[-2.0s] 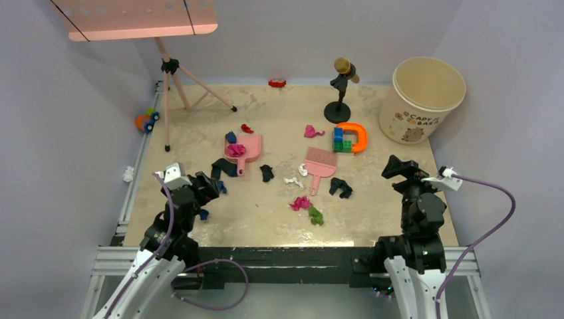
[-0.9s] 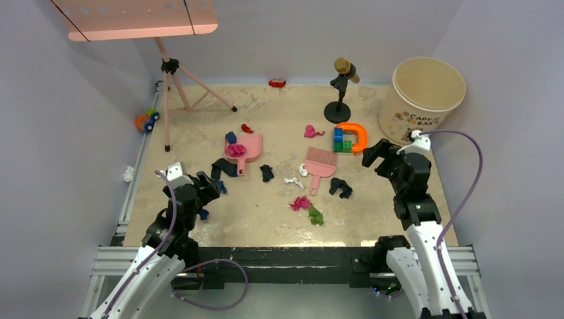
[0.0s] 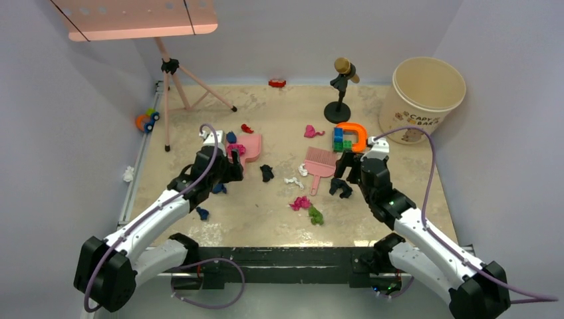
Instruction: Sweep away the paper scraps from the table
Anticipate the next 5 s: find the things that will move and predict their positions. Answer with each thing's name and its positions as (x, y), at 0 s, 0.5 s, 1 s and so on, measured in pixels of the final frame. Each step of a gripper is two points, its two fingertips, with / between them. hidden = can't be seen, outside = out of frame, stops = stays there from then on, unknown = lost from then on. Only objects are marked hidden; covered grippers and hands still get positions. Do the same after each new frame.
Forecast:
pink hand brush: (319, 167) (319, 167) (319, 167) (317, 167) (316, 167) (312, 167) (312, 167) (312, 167) (311, 162) (302, 140) (299, 144)
robot's left gripper: (220, 169)/(242, 168) (226, 163)/(246, 163) (227, 165)/(247, 166) (219, 173)/(239, 172) (221, 169)/(241, 169) (228, 169)/(248, 171) (233, 170)/(252, 172) (234, 168)/(253, 170) (238, 168)/(258, 172) (267, 171)/(282, 174) (285, 162)/(298, 165)
robot's right gripper: (337, 161)/(361, 164) (339, 159)/(363, 163) (335, 162)/(356, 165) (308, 179)/(324, 182) (309, 182)/(316, 185) (315, 168)/(316, 168) (308, 170)/(321, 173) (307, 176)/(318, 179) (311, 173)/(316, 174) (299, 150)/(303, 152) (295, 156)/(298, 159)

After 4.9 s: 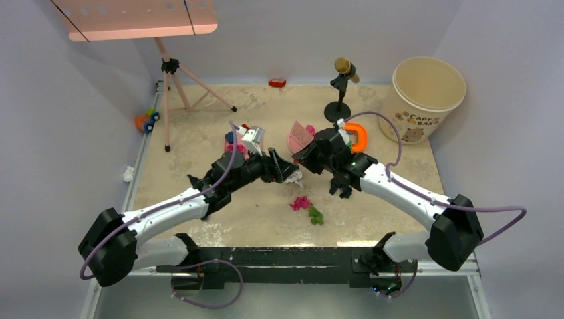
pink hand brush: (299, 144) (299, 143) (293, 141) (289, 137) (290, 137) (276, 147) (249, 161) (201, 167) (171, 169) (170, 173) (173, 174)
robot's left gripper: (284, 162)/(298, 166) (284, 162)/(299, 165) (276, 148)/(292, 155) (280, 139)/(294, 149) (281, 140)/(282, 140) (261, 144)/(262, 144) (241, 157)/(242, 157) (188, 162)/(189, 162) (165, 165)/(167, 164) (164, 171)/(165, 171) (165, 172)/(167, 171)
robot's right gripper: (295, 157)/(298, 160) (295, 157)/(298, 161) (291, 152)/(292, 156) (283, 144)/(283, 149) (286, 139)/(285, 144) (305, 129)/(308, 150) (307, 146)/(324, 150) (268, 166)/(288, 165) (227, 160)/(247, 159) (233, 166)/(249, 165) (236, 167)/(246, 166)

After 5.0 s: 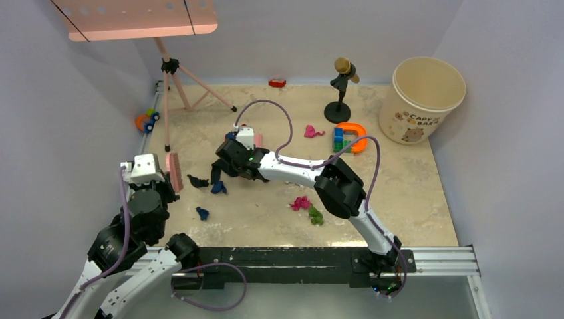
pink hand brush: (173, 174) (174, 174) (177, 175) (180, 175) (182, 175) (183, 175) (183, 175) (182, 176) (175, 172) (182, 168) (203, 174)
pink dustpan: (243, 150) (247, 150) (263, 151) (296, 138) (349, 97) (397, 73) (417, 63) (367, 70) (323, 116) (296, 135) (302, 130)
large magenta paper scrap: hidden hidden hidden (291, 145) (344, 103) (400, 83) (425, 76) (377, 79) (335, 120) (309, 136) (315, 132)
round blue paper scrap: (231, 137) (232, 139) (240, 145) (249, 150) stops
robot's left gripper: (165, 172)/(167, 171) (167, 172)/(168, 172) (168, 172)/(170, 172) (174, 172)/(176, 172) (177, 172)/(178, 172) (177, 172)/(179, 172) (178, 172)/(179, 172) (178, 171)/(179, 171) (170, 170)/(172, 169) (179, 162)/(180, 162) (209, 163)/(210, 163)
robot's right gripper: (236, 166)/(246, 166) (240, 169)/(245, 168) (267, 170)/(272, 168) (297, 168)/(303, 166) (355, 123)/(361, 124) (395, 93)/(397, 96) (413, 90)/(413, 94) (369, 102)/(373, 103) (336, 153)/(340, 152) (302, 163)/(306, 161) (312, 160)/(318, 158)

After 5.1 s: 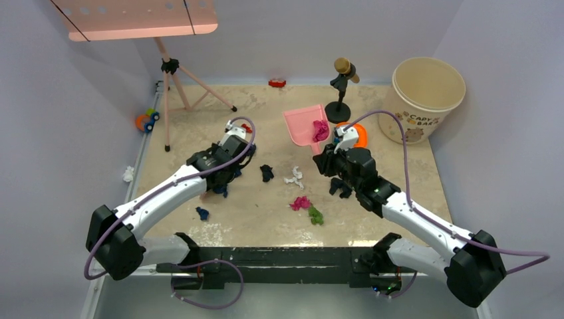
pink hand brush: (210, 176) (205, 180) (199, 191) (218, 192) (218, 175) (223, 166) (253, 172) hidden hidden (262, 138) hidden
pink dustpan: (307, 127) (309, 127) (311, 127) (313, 125) (314, 126) (315, 128) (320, 126) stops
large magenta paper scrap: (320, 130) (323, 130) (325, 130) (326, 129) (327, 129) (329, 132) (333, 130) stops
round blue paper scrap: (250, 150) (250, 150) hidden hidden (250, 150) hidden hidden (250, 150) (251, 151) (255, 162) (256, 175)
red paper scrap: (247, 129) (247, 129) (247, 129) hidden hidden hidden (247, 129) hidden (250, 131) (271, 145) (280, 157)
large dark paper scrap: hidden (226, 171) (226, 171) (226, 171) (228, 170) (229, 168) (264, 174) (264, 174) (264, 174) (264, 175) (265, 185)
small blue paper scrap: (234, 171) (234, 171) (234, 171) hidden (237, 168) (240, 167) (273, 172) stops
blue paper scrap: (221, 189) (227, 191) (228, 191) (233, 190) (254, 186) (254, 186) (266, 191) (274, 195) (274, 195) (274, 195) (279, 199)
blue paper scrap: (203, 213) (203, 213) (207, 213) (229, 208) (244, 202) (244, 202) (248, 211) stops
thin black paper scrap: hidden (216, 184) (213, 184) (217, 185) (236, 189) (236, 189) (254, 199) (257, 200) (257, 200) (257, 201) (261, 209)
small black paper scrap: (267, 173) (267, 173) (267, 173) (267, 173) (267, 173) (267, 173) (280, 172) (286, 172) stops
robot's left gripper: (215, 165)/(216, 166) (187, 157)/(189, 157) (198, 173)/(199, 173) (229, 175)/(230, 175) (209, 153)/(210, 153) (231, 146)/(232, 147) (264, 152)/(266, 153) (228, 117)/(229, 118) (231, 109)/(232, 109) (268, 131)/(269, 132) (253, 123)/(254, 124)

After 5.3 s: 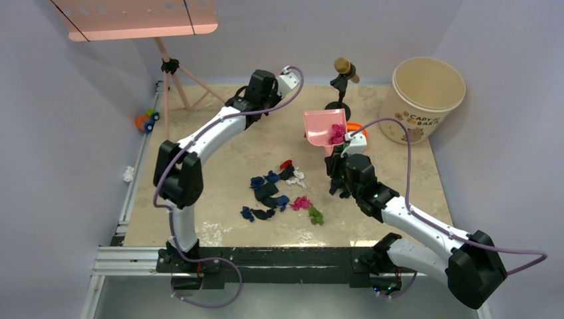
pink hand brush: hidden (287, 154) (293, 124) hidden (291, 154) (318, 154) (348, 172) (336, 175) (319, 171) (323, 204) (307, 202)
pink dustpan: (324, 129) (342, 124) (356, 122) (363, 123) (365, 123) (385, 133) (404, 143) (410, 143) (407, 140) (398, 137) (379, 134)
large magenta paper scrap: (337, 134) (352, 131) (365, 131) (372, 133) (374, 133) (391, 145) (408, 157) (411, 157) (407, 154) (401, 150) (381, 145)
red paper scrap: (285, 164) (285, 165) (289, 181) (290, 186) (290, 186) (290, 186) (290, 186) (290, 186) (290, 187) (288, 187) hidden
small black paper scrap: (286, 173) (286, 175) (286, 190) (285, 194) (285, 194) (285, 194) (285, 194) (285, 194) (285, 194) (285, 194) (279, 188)
long white paper scrap: (296, 182) (296, 182) (299, 190) (300, 192) (300, 192) (300, 192) (300, 192) (300, 192) (302, 194) (300, 196) hidden
tailed pink paper scrap: (312, 132) (312, 132) (312, 132) (312, 132) (314, 158) (314, 167) (313, 167) (313, 167) hidden hidden hidden
curved black paper scrap: (340, 187) (340, 187) (340, 187) (340, 187) (340, 187) (340, 187) (340, 187) (324, 181) (300, 169) hidden hidden
magenta paper scrap: (300, 204) (300, 204) (302, 205) (302, 205) (302, 205) (302, 205) (302, 205) (302, 205) (302, 205) (302, 205) (292, 195)
robot's left gripper: (267, 98)/(267, 99) (286, 123)/(286, 124) (294, 122)/(294, 124) (310, 110)/(310, 111) (301, 146)/(300, 147) (309, 131)/(310, 132) (344, 155)/(345, 155) (335, 166)/(336, 166) (297, 151)/(298, 151) (327, 184)/(328, 184) (302, 189)/(303, 190)
robot's right gripper: (327, 158)/(332, 157) (340, 154)/(346, 155) (347, 154)/(352, 155) (354, 155)/(359, 156) (353, 155)/(359, 156) (363, 158)/(369, 160) (380, 166)/(385, 170) (384, 166)/(388, 170) (381, 164)/(386, 168) (375, 162)/(380, 166) (360, 160)/(365, 162)

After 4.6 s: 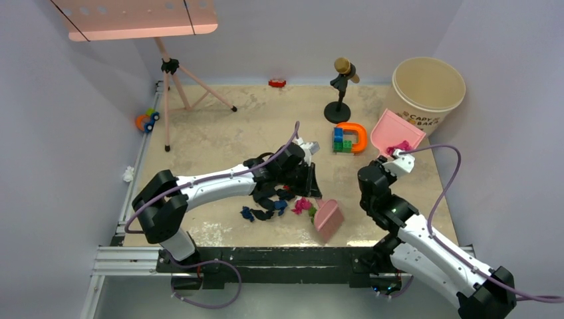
pink hand brush: (326, 216) (299, 197) (283, 185) (283, 203) (271, 199) (281, 208) (285, 210) (285, 209) (284, 208) (270, 191) hidden
pink dustpan: (396, 136) (372, 133) (363, 132) (362, 131) (359, 128) (385, 71) (412, 53) (420, 59) (421, 67) (422, 45) (350, 98)
large magenta paper scrap: (398, 149) (375, 144) (366, 143) (365, 142) (362, 139) (393, 84) (419, 65) hidden hidden hidden hidden
red paper scrap: (287, 188) hidden hidden hidden hidden hidden hidden hidden hidden (261, 166) (261, 166)
large dark paper scrap: (264, 192) (261, 191) (252, 189) stops
blue paper scrap: (280, 206) (278, 206) (272, 201) (272, 200) hidden (266, 196) hidden hidden hidden (274, 190) (274, 190)
small black paper scrap: (285, 194) (277, 186) hidden hidden hidden hidden hidden hidden hidden hidden (262, 175)
long white paper scrap: (299, 197) hidden hidden hidden hidden hidden hidden hidden hidden (278, 168) (278, 168)
magenta paper scrap: (302, 205) (288, 191) (276, 179) hidden (279, 174) stops
green paper scrap: (316, 216) hidden hidden hidden (284, 180) stops
robot's left gripper: (319, 195)/(320, 195) (295, 181)/(296, 182) (284, 168)/(285, 168) (277, 198)/(278, 198) (271, 184)/(272, 185) (280, 190)/(281, 191) (282, 192)/(283, 192) (280, 191)/(281, 192) (280, 191)/(281, 192) (269, 176)/(270, 177) (218, 143)/(220, 143)
robot's right gripper: (373, 162)/(379, 165) (357, 160)/(362, 162) (352, 160)/(358, 161) (352, 160)/(358, 161) (350, 158)/(356, 159) (371, 104)/(377, 106) (401, 81)/(403, 85) (409, 83)/(406, 86) (407, 100)/(403, 103) (415, 68)/(414, 70) (344, 119)/(349, 119)

